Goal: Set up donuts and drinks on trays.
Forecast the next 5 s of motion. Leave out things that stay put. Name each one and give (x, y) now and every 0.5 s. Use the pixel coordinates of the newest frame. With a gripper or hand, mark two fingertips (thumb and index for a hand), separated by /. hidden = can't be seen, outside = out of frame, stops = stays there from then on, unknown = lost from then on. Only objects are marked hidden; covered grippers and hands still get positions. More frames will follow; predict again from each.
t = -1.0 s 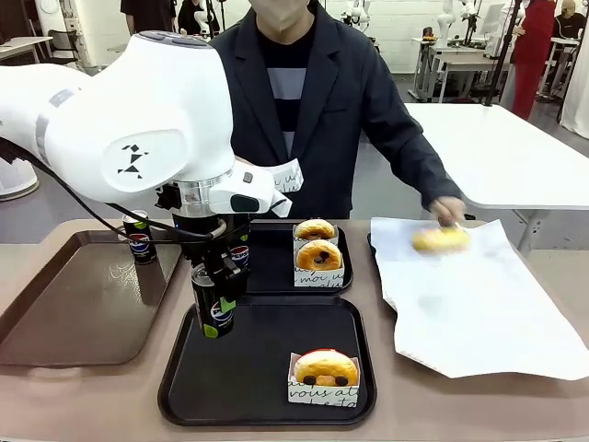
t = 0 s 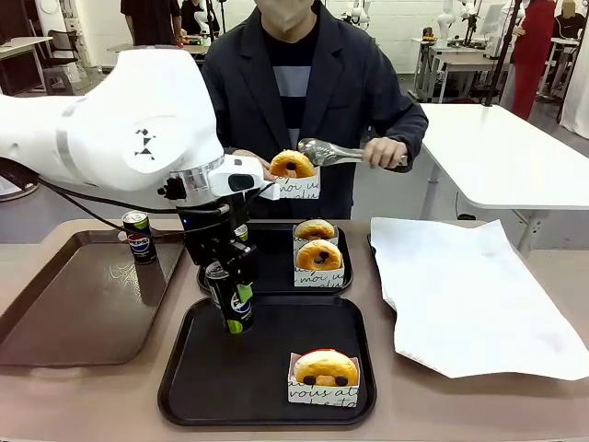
black Pepsi can: (230, 297) (189, 306) (149, 314) (131, 319) (208, 314) (238, 314) stops
golden donut: (293, 168) (301, 221) (308, 273) (315, 315) stops
white printed paper box: (294, 182) (302, 233) (310, 283) (317, 323) stops
metal tongs: (348, 154) (361, 150) (375, 146) (381, 143) (357, 143) (342, 142) (337, 143) (346, 147) (355, 150) stops
hand on the left: (273, 175)/(273, 187) (281, 184)/(278, 197) (288, 194)/(283, 207) (294, 202)/(287, 215) outside outside outside outside outside outside outside
hand on the right: (366, 151)/(371, 166) (373, 155)/(379, 167) (380, 159)/(387, 169) (380, 162)/(387, 171) (352, 163)/(358, 172) (336, 163)/(341, 173) (332, 164)/(335, 175) (338, 166)/(340, 177) (345, 166)/(348, 178) stops
robot's left gripper: (246, 298)/(224, 288) (255, 314)/(234, 303) (163, 317)/(149, 297) (137, 323)/(125, 302) (227, 308)/(208, 293) (254, 320)/(235, 305) (253, 323)/(234, 306) (258, 322)/(229, 295) (256, 301)/(223, 274) (214, 298)/(178, 273) (205, 299)/(169, 275)

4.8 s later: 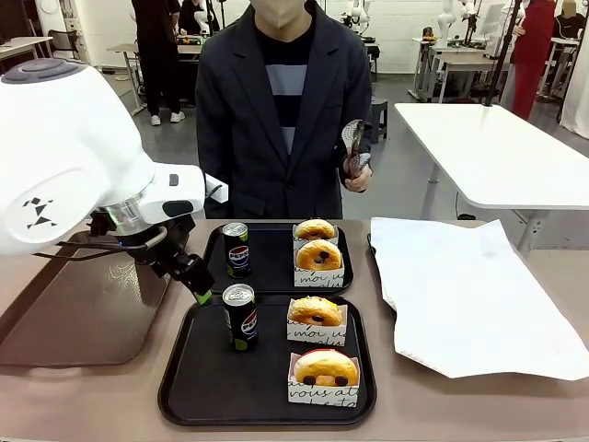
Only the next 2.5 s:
robot's left gripper: (203, 297)/(167, 273) (203, 286)/(166, 264) (110, 204)/(73, 211) (32, 192)/(31, 223) outside/(3, 252) outside

